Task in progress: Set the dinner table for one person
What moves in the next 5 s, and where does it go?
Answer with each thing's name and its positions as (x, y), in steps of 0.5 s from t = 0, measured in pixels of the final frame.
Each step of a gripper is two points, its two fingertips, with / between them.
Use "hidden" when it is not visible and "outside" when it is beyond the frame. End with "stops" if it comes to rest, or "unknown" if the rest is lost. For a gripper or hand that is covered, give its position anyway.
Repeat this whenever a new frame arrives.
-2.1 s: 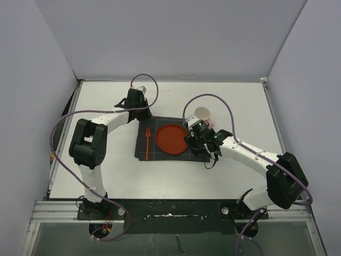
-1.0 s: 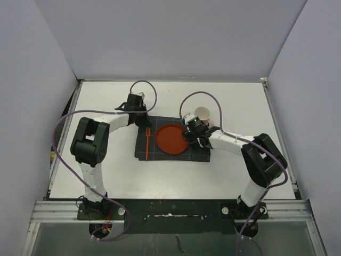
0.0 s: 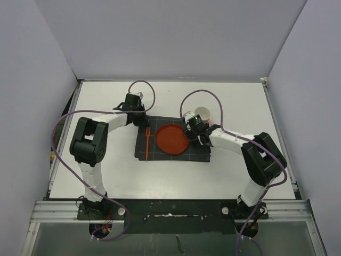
robot's right gripper: (195, 143)/(200, 140) (197, 143)/(197, 142) (196, 143)/(198, 142) (198, 143)/(198, 143) (200, 142)/(201, 142) (189, 154)/(190, 154) (199, 148)/(199, 148) (202, 144)/(203, 144) (199, 140)/(199, 140) (198, 140)/(199, 140) (194, 141)/(195, 141)

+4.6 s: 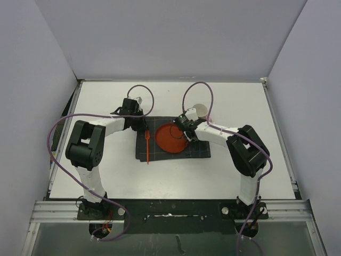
robot's left gripper: (148, 128)/(148, 128) (148, 128)/(148, 128) (149, 128)/(149, 128) (149, 128)/(149, 128) (150, 129)/(150, 129) (147, 127)/(147, 127) (139, 115)/(140, 114) (130, 130)/(136, 129) (135, 121)/(140, 120) (133, 123)/(140, 123) (120, 124)/(137, 124)
robot's right gripper: (197, 140)/(198, 140) (196, 141)/(196, 141) (198, 140)/(198, 140) (197, 140)/(202, 139) (197, 139)/(203, 138) (196, 136)/(202, 135) (178, 128)/(184, 125) (186, 91)/(196, 90) (173, 112)/(181, 110) (214, 121)/(223, 118) (229, 133)/(237, 132)

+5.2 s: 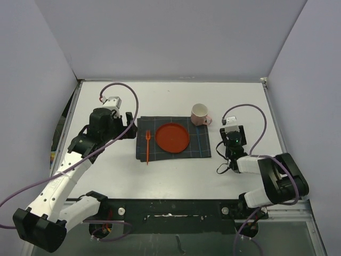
robot's left gripper: (120, 128)/(137, 128) (120, 133)/(137, 132) (121, 135)/(137, 134) (122, 135)/(139, 134) (135, 126)/(151, 126) (146, 121)/(162, 122) (144, 121)/(160, 122) (139, 130)/(155, 129) (144, 155)/(144, 155) (147, 146)/(149, 146) (149, 147)/(151, 147)

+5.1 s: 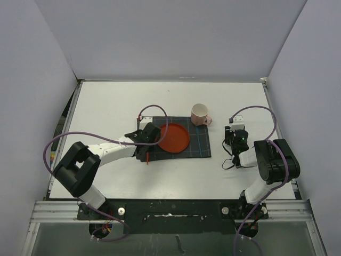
orange fork: (148, 146) (148, 146) (148, 146) (149, 143) (144, 139) (150, 132) (148, 137) stops
robot's left gripper: (148, 146)/(150, 146) (146, 145)/(148, 145) (147, 147)/(149, 146) (150, 142)/(151, 142) (144, 138)/(144, 138) (150, 131)/(151, 131) (148, 137)/(149, 137) (148, 137)/(149, 137) (146, 137)/(150, 136) (132, 128)/(150, 126) (140, 128)/(141, 128)

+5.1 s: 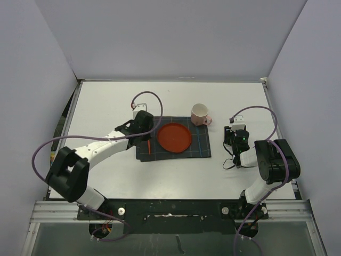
robot's left gripper: (146, 134)/(146, 134) (159, 135)/(159, 135) (157, 138)/(160, 138) (158, 139)/(160, 139) (159, 138)/(159, 138) (156, 136)/(157, 136) (155, 135)/(155, 135) (155, 133)/(156, 133) (141, 131)/(158, 131) (116, 122)/(137, 119) (111, 141)/(131, 139)
robot's right gripper: (229, 135)/(236, 135) (228, 135)/(235, 135) (228, 135)/(235, 135) (228, 135)/(235, 135) (228, 135)/(235, 135) (228, 135)/(235, 135) (228, 135)/(234, 135) (229, 135)/(235, 135) (227, 135)/(236, 134) (224, 133)/(235, 131) (240, 109)/(252, 109)

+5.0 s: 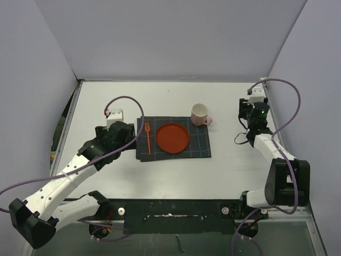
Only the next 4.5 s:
robot's left gripper: (111, 141)/(131, 140) (108, 145)/(128, 144) (106, 143)/(126, 146) (108, 135)/(127, 138) (103, 131)/(121, 133) (112, 132)/(126, 136) (105, 133)/(121, 134) stops
robot's right gripper: (245, 109)/(256, 108) (267, 108)/(277, 110) (237, 130)/(247, 130) (233, 134)/(243, 134) (224, 140)/(233, 138) (224, 137)/(233, 135) (226, 137)/(237, 135) (227, 135)/(238, 134) (222, 135)/(238, 132) (222, 134)/(239, 132)

